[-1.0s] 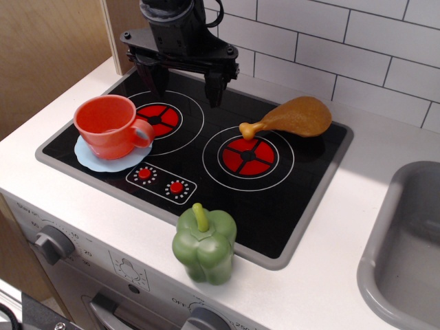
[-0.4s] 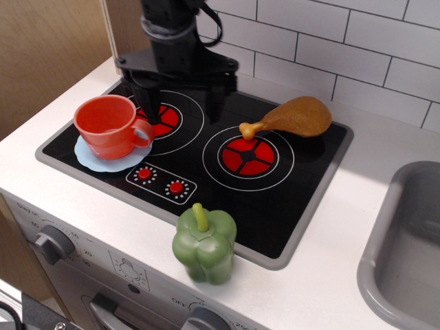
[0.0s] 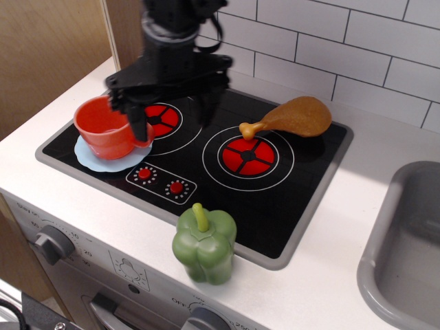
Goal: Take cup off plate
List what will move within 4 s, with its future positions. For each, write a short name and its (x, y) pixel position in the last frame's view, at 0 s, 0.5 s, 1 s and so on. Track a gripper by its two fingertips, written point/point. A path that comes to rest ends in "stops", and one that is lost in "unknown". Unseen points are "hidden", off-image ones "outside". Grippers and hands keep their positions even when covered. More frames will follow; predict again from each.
red cup: (111, 127) (111, 127) (111, 127) (111, 127) (116, 127) (180, 128) (247, 148) (249, 152) (250, 155)
black robot gripper: (142, 141)/(205, 125) (131, 148)/(178, 118) (131, 159)/(167, 126) (139, 156)/(161, 135) (149, 155)/(162, 140) (214, 156)/(228, 143) (280, 184)/(296, 173) (269, 178)/(301, 161) (245, 164)/(305, 135)

